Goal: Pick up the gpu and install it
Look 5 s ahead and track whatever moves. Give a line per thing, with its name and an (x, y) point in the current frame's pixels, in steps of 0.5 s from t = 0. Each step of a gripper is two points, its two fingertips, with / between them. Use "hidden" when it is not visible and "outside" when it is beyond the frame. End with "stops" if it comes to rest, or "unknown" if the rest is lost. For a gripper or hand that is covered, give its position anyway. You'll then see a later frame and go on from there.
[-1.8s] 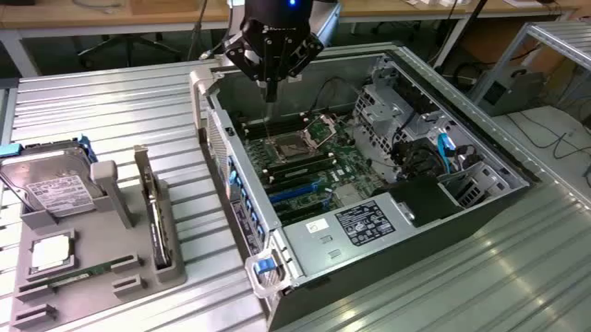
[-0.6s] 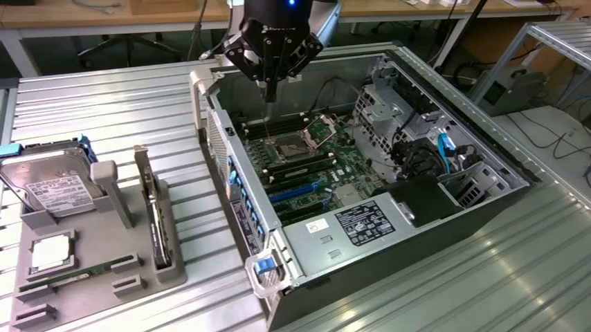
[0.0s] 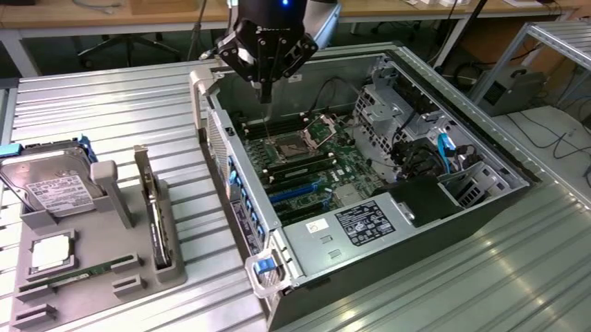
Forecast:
gripper: (264, 100)/(264, 100) (258, 101)/(258, 101) (250, 102)/(249, 102) (244, 103)/(243, 103) (233, 105)/(233, 105) (224, 106)/(224, 106) (212, 109)/(211, 109) (197, 111)/(197, 111) (182, 114)/(182, 114) (170, 116)/(169, 117) (157, 119)/(157, 119)

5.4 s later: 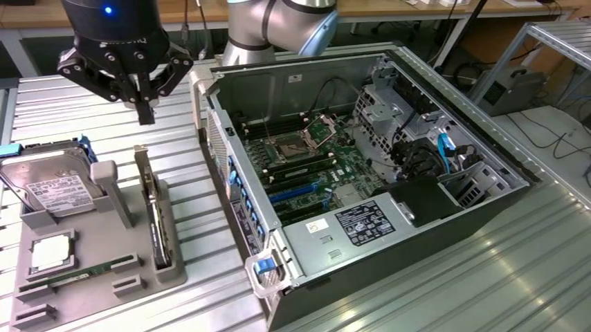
gripper: (148, 121)/(148, 121) (143, 122)/(142, 122) (141, 122)/(141, 122) (140, 122)/(139, 122) (139, 122)/(139, 122) (139, 122)/(139, 122) (139, 125)/(138, 125) (137, 130)/(137, 130) (137, 136)/(136, 136) (136, 143)/(136, 143) (136, 146)/(136, 146)

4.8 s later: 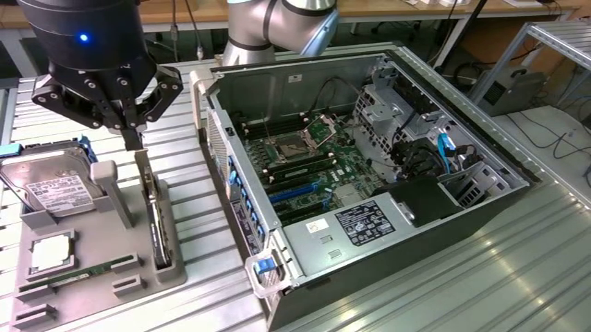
gripper: (136, 145)/(136, 145) (136, 146)/(136, 146) (131, 147)/(131, 148) (132, 150)/(131, 150) (133, 157)/(132, 157) (133, 158)/(132, 158) (133, 158)/(132, 158) (133, 158)/(132, 158) (144, 156)/(121, 160) (152, 154)/(112, 160) (153, 153)/(110, 160)

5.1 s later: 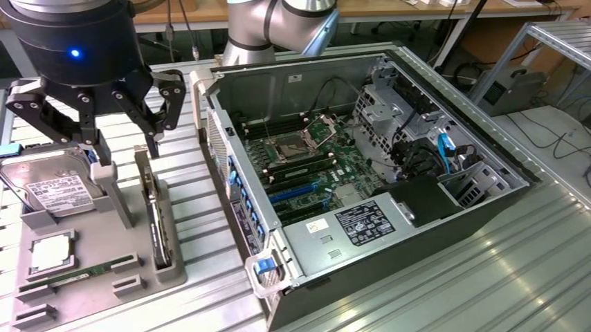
gripper: (153, 154)/(111, 160) (155, 158)/(113, 165) (155, 160)/(113, 167) (155, 160)/(113, 167) (156, 162)/(115, 169) (157, 165)/(116, 172) (157, 167)/(117, 175) (158, 168)/(117, 175) (158, 170)/(118, 177) (159, 173)/(120, 180) (160, 175)/(121, 182)

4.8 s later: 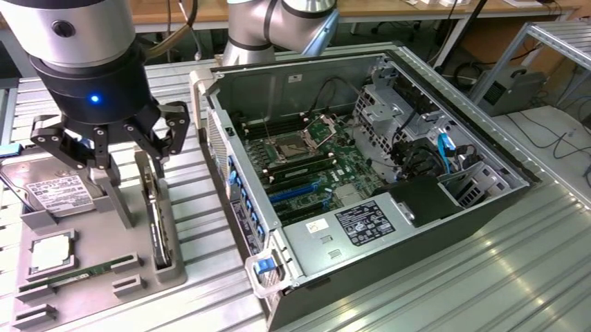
gripper: (159, 174)/(120, 181) (160, 177)/(122, 184) (161, 178)/(122, 185) (161, 179)/(122, 186) (161, 181)/(124, 188) (163, 185)/(126, 192) (164, 188)/(127, 195) (164, 190)/(128, 197) (165, 192)/(129, 199) (166, 195)/(130, 202) (166, 197)/(131, 204)

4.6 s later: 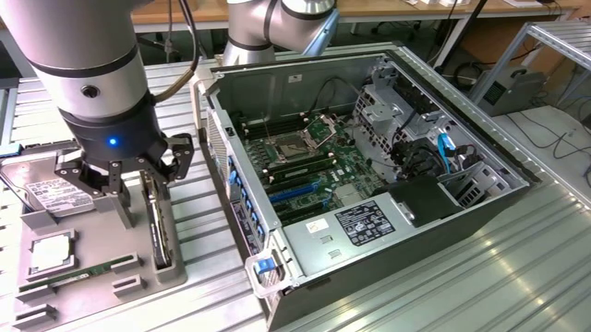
gripper: (166, 195)/(130, 203) (166, 197)/(131, 204) (166, 197)/(131, 204) (167, 198)/(132, 205) (167, 201)/(133, 208) (170, 210)/(136, 217) (171, 215)/(138, 222) (172, 217)/(139, 224) stops

